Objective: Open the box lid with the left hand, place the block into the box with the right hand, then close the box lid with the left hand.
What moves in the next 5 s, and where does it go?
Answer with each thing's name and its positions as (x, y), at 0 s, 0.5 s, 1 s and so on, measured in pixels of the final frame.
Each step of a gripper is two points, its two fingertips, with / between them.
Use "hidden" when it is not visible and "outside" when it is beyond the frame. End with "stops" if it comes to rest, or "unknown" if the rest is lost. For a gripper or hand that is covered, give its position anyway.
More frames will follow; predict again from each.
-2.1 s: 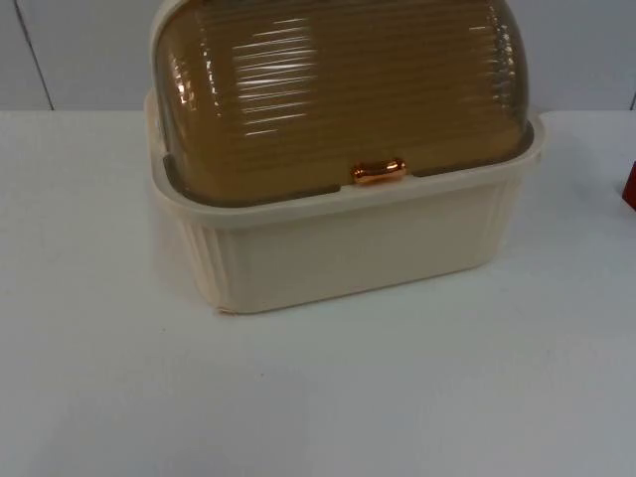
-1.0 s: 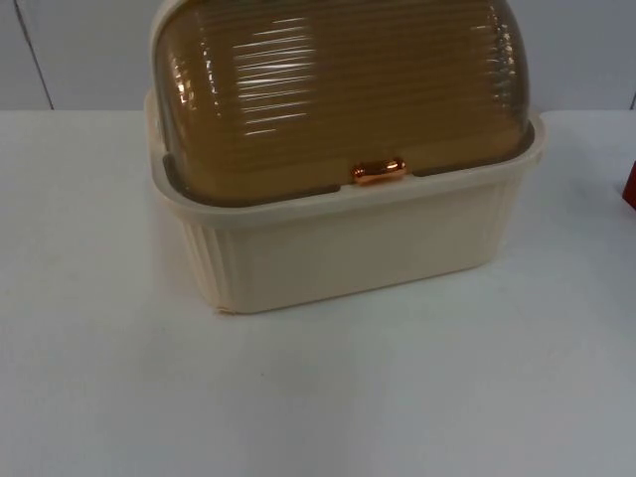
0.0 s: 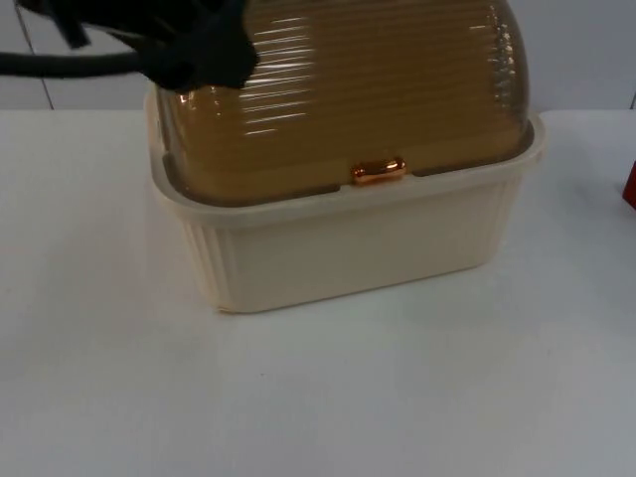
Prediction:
robot's left gripper: (130, 10)/(229, 80) (344, 85)/(387, 201) (414, 126)/(424, 247) (361, 120)/(385, 234) (394, 194)/(394, 199) (377, 212)/(377, 212) (390, 214)/(390, 214) (381, 213)/(381, 213) (386, 224)/(386, 224) (387, 195)/(387, 195) (387, 200)/(387, 200)

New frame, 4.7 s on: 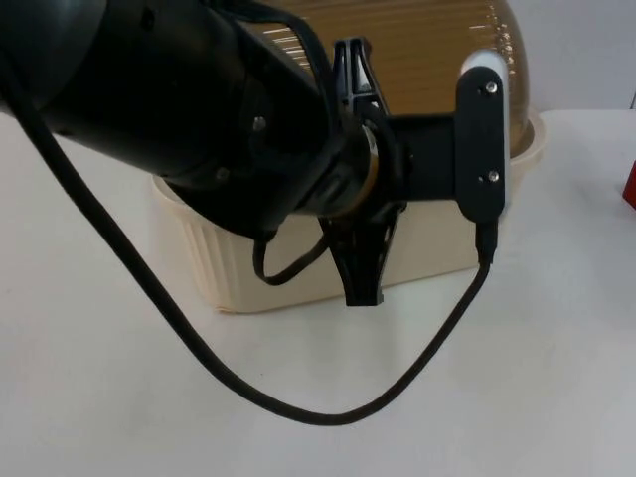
translucent amber box lid: (342, 87) (342, 87) (342, 82) (341, 62) (338, 38) (335, 21) stops
robot's left gripper: (388, 194)/(388, 194) (382, 199)/(382, 199) (379, 195)/(379, 195) (374, 160)/(374, 160) (357, 89)/(357, 89) (325, 28)/(325, 28) (319, 44)/(319, 44) (463, 53)/(463, 53) outside outside outside

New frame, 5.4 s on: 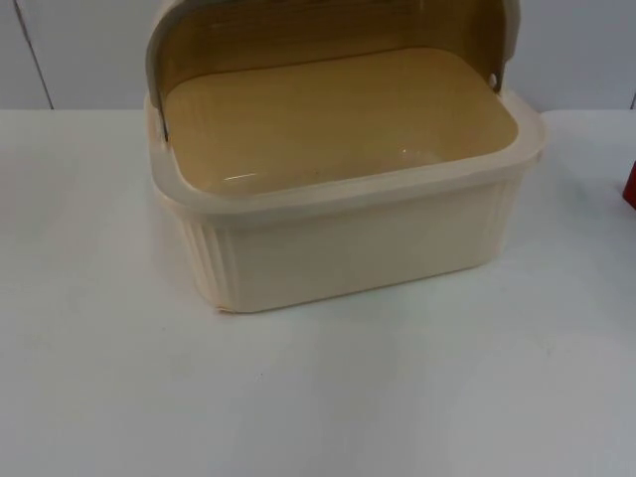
robot's right gripper: outside outside outside outside outside outside outside outside (628, 196)/outside (634, 197)/outside outside

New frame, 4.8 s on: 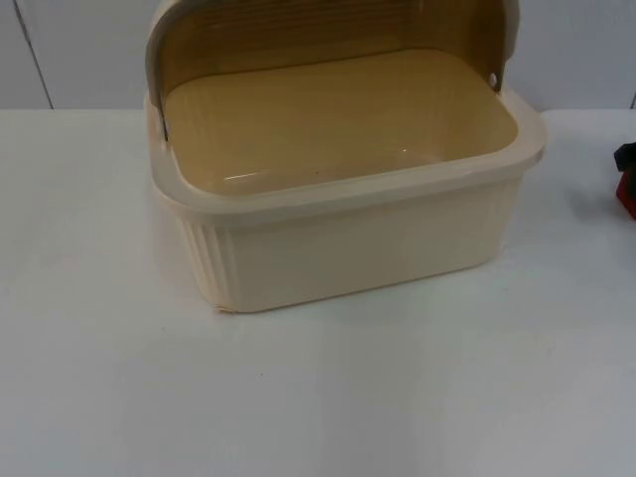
red block: (633, 192) hidden hidden hidden hidden (432, 2) (417, 82) (403, 81) hidden hidden hidden
robot's right gripper: outside outside outside outside outside outside (409, 87)/(452, 73) (393, 92)/(435, 79) (379, 109)/(435, 89) (386, 86)/(464, 55) outside

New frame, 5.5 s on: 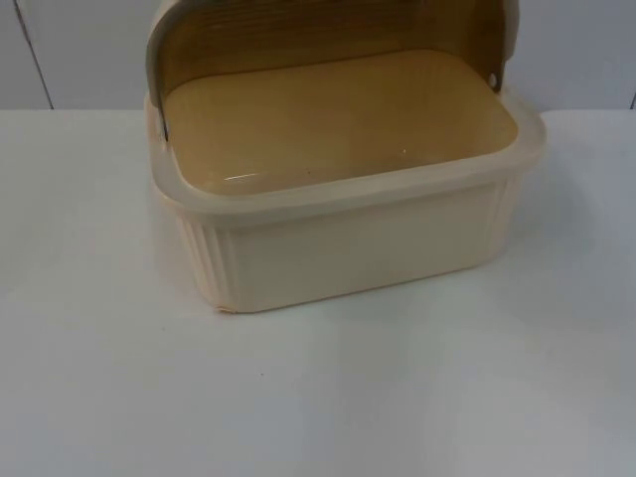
robot's left gripper: outside outside outside outside outside outside outside outside outside outside (353, 13)/(353, 13)

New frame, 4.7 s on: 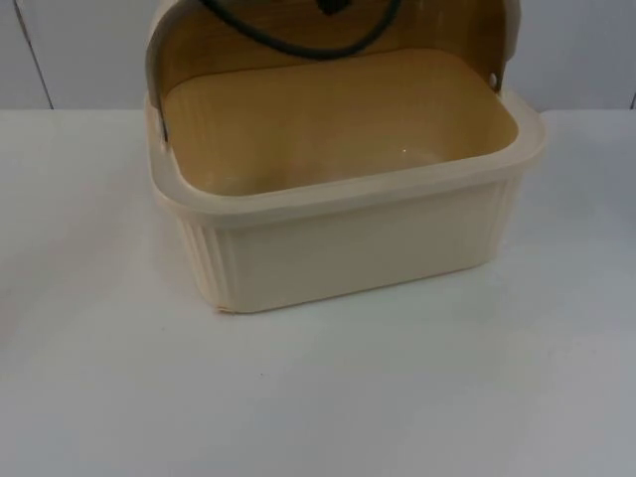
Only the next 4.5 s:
translucent amber box lid: (333, 22) (337, 31) (341, 68) (342, 87) stops
robot's left gripper: outside (361, 37)/(361, 37) (395, 124)/(395, 124) (418, 115)/(418, 116) outside outside outside outside outside outside

